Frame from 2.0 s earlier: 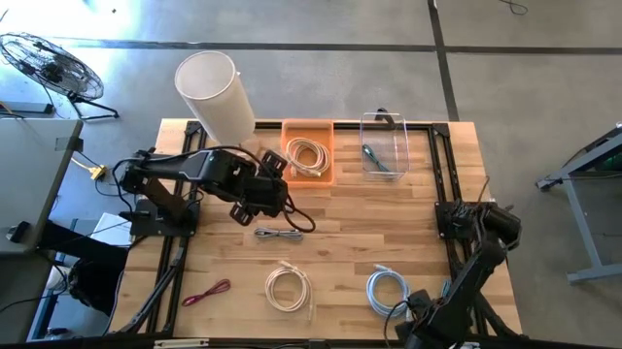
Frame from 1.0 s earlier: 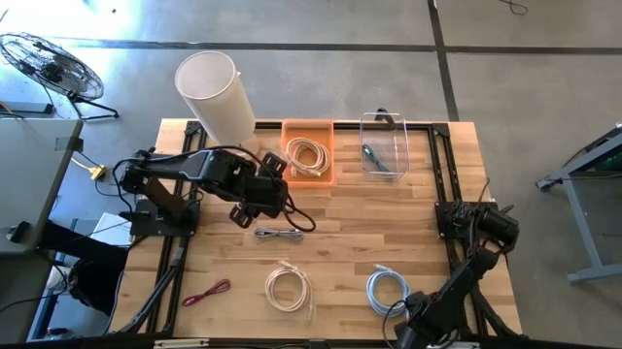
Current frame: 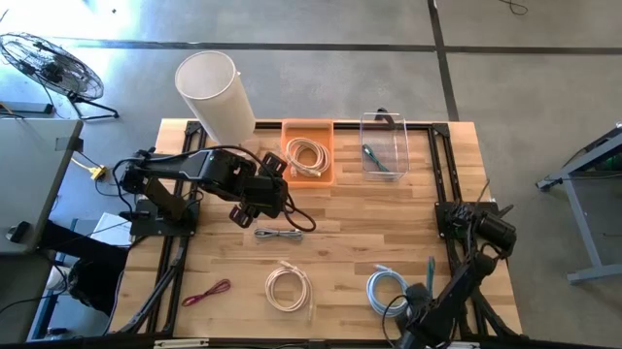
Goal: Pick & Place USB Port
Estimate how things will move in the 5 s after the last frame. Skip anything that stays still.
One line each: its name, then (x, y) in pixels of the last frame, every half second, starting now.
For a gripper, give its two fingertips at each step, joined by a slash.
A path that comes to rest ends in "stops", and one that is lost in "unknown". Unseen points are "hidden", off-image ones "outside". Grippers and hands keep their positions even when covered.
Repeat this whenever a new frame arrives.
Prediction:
teal bundled cable: (430, 278) (427, 269) (385, 230) (392, 138) (396, 94) (386, 100) (379, 137) (379, 146) (387, 152) stops
robot's left gripper: (278, 183)/(268, 200) (279, 183)/(268, 200) (278, 184)/(268, 201) (270, 177)/(260, 196) (266, 173)/(258, 192) (266, 172)/(258, 192) (266, 175)/(258, 195) (266, 175)/(258, 194) (266, 174)/(258, 193) (265, 187)/(256, 206) (264, 190)/(254, 209)
robot's right gripper: (433, 316)/(434, 316) (431, 302)/(431, 302) (387, 260)/(387, 260) (377, 169)/(378, 169) (397, 128)/(397, 127) (388, 135)/(388, 135) (392, 160)/(392, 160) (391, 163)/(396, 159) (378, 158)/(386, 151) (357, 181)/(357, 171) (365, 216)/(360, 205)

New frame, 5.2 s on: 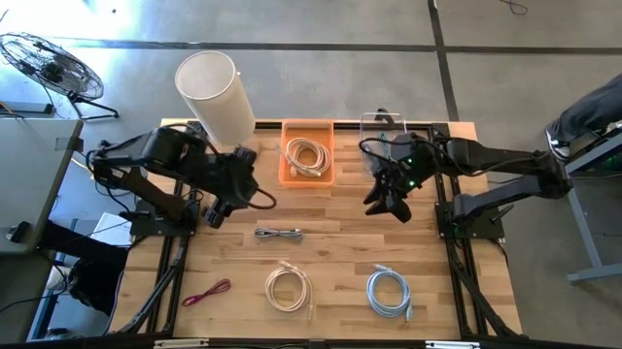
robot's left gripper: (259, 186)/(249, 206) (253, 203)/(241, 222) (224, 227)/(208, 247) (221, 216)/(210, 238) (225, 222)/(215, 243) stops
robot's right gripper: (366, 215)/(364, 206) (368, 234)/(366, 225) (357, 259)/(351, 249) (367, 238)/(360, 216) (373, 248)/(370, 230) (361, 256)/(360, 238) (359, 250)/(364, 235) (352, 269)/(357, 255) (368, 272)/(374, 259) (380, 271)/(387, 256) (396, 283)/(404, 269)

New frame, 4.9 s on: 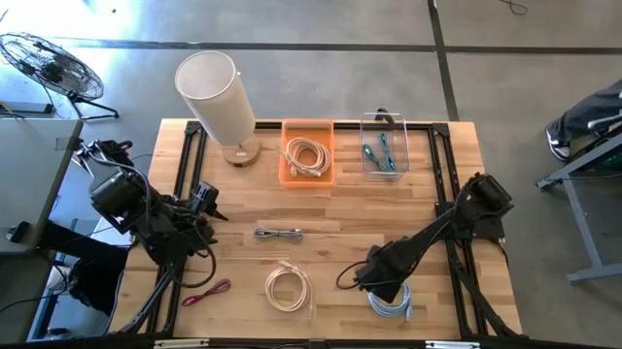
light blue coiled cable: (389, 292) (389, 292) (390, 291) (388, 288) (362, 252) (361, 213) (360, 186) (359, 170) (352, 162) (343, 162) (333, 166)
robot's left gripper: (228, 220)/(219, 240) (229, 218)/(220, 239) (230, 218)/(221, 238) (243, 220)/(235, 240) (259, 201)/(256, 221) (294, 182)/(293, 205) (312, 160)/(310, 183) (329, 167)/(326, 188) (336, 159)/(332, 179) (335, 153)/(332, 173) (324, 178)/(316, 196)
robot's right gripper: (396, 281)/(404, 267) (389, 281)/(397, 268) (391, 272)/(395, 265) (391, 262)/(392, 260) (367, 232)/(368, 230) (363, 190)/(364, 188) (368, 160)/(369, 157) (365, 149)/(366, 146) (355, 140)/(356, 137) (349, 133)/(350, 130) (334, 145)/(334, 143)

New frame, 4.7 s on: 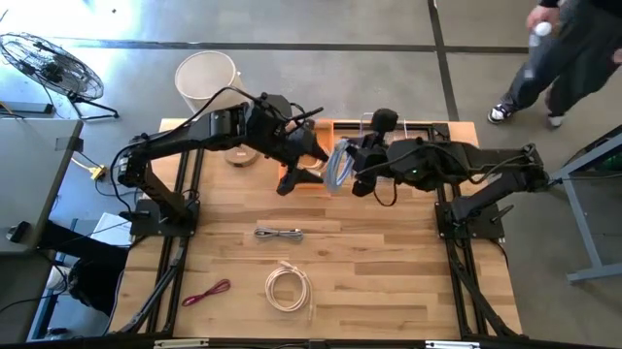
light blue coiled cable: (339, 165) (329, 167) (329, 167) (325, 166) (323, 159) (313, 147) (304, 135) (309, 144) (311, 153) (313, 158) (313, 160)
robot's left gripper: (332, 165)/(326, 185) (318, 185)/(309, 202) (321, 180)/(312, 198) (326, 170)/(320, 189) (322, 170)/(321, 172) (314, 160)/(314, 161) (296, 151)/(296, 152) (295, 161)/(294, 161) (296, 159)/(296, 159) (297, 153)/(293, 159) (302, 162)/(299, 169)
robot's right gripper: (342, 139)/(343, 136) (333, 146)/(334, 143) (332, 144)/(332, 142) (325, 147)/(325, 145) (325, 143)/(326, 140) (329, 144)/(333, 127) (363, 138)/(370, 120) (377, 149)/(383, 132) (378, 152)/(383, 134) (382, 151)/(389, 134) (381, 158)/(386, 140)

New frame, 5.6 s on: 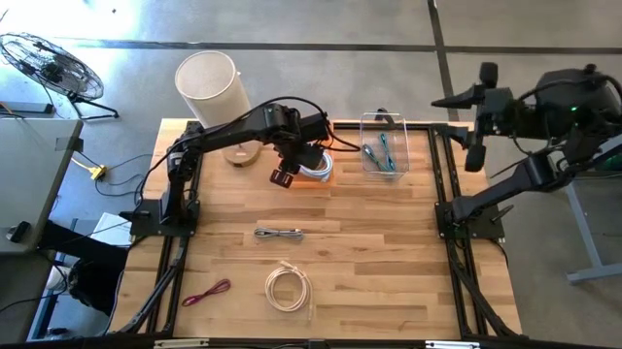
robot's left gripper: (301, 163)/(298, 170) (301, 164)/(298, 171) (296, 191)/(292, 198) (282, 227)/(279, 236) (280, 231)/(279, 241) (270, 231)/(271, 244) (257, 229)/(258, 247) (277, 227)/(276, 244) (275, 226)/(273, 241) (273, 224)/(271, 238) (268, 236)/(268, 236)
robot's right gripper: (424, 127)/(427, 107) (388, 142)/(389, 125) (399, 181)/(395, 166) (402, 197)/(396, 182) (398, 217)/(392, 201) (400, 237)/(393, 221) (419, 263)/(409, 245) (434, 273)/(422, 257) (440, 272)/(428, 257) (431, 265)/(421, 248) (419, 256)/(413, 238)

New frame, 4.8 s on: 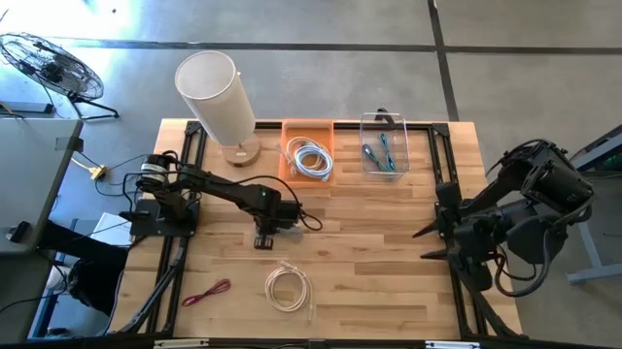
gray bundled cable: (279, 232) (299, 233) (343, 201) (358, 202) (366, 208) (366, 211) (367, 217) (359, 212) (378, 182) (392, 140) (383, 126)
robot's left gripper: (267, 232)/(267, 234) (289, 240)/(289, 240) (326, 186)/(326, 186) (361, 193)/(361, 194) (370, 202)/(370, 203) (370, 205)/(370, 205) (370, 208)/(370, 208) (369, 199)/(368, 206) (344, 184)/(343, 194) (318, 169)/(319, 178) (297, 196)/(296, 205)
robot's right gripper: (421, 255)/(414, 237) (409, 224)/(409, 205) (419, 189)/(426, 170) (422, 222)/(422, 199) (399, 209)/(398, 186) (368, 222)/(366, 201) (364, 224)/(362, 211) (358, 209)/(358, 207) (391, 175)/(392, 173) (399, 142)/(400, 141) (375, 131)/(376, 130)

